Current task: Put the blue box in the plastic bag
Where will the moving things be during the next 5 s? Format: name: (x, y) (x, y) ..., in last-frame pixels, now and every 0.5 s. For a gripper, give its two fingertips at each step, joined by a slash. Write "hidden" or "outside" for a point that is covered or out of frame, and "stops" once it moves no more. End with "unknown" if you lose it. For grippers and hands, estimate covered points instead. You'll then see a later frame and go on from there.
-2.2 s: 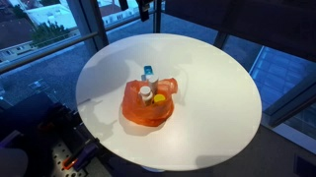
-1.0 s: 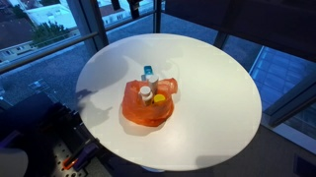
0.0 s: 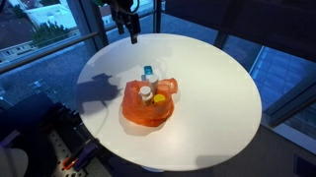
gripper: (134, 43)/(122, 35) (142, 52)/(133, 43) (142, 53)/(133, 44) (143, 62)/(135, 52) (145, 71)/(135, 62) (149, 71)/(137, 64) (152, 70)/(138, 63) (152, 71)/(139, 64) (151, 71)/(139, 63) (151, 73)/(140, 65) (154, 72)/(144, 64)

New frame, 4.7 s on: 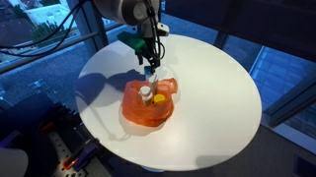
blue and white box: (149, 72) (148, 73) (144, 77) (144, 76) (143, 75) (146, 66) (153, 57) (165, 59) (167, 73) (158, 84) (149, 90)
gripper: (153, 73)/(142, 65) (155, 73)/(145, 65) (154, 76)/(147, 70) (154, 76)/(147, 70) (153, 72)/(146, 67) (155, 62)/(148, 57) (163, 51)/(155, 45) (177, 53)/(168, 46) (181, 69)/(171, 61) (171, 80)/(161, 71) (161, 86)/(151, 77)

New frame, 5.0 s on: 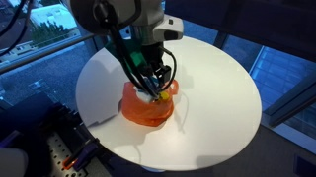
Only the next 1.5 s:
blue and white box: (149, 90) (145, 103) stops
gripper: (161, 86)/(151, 77) (161, 86)/(145, 73) (157, 80)/(140, 67) (154, 54)/(136, 42)

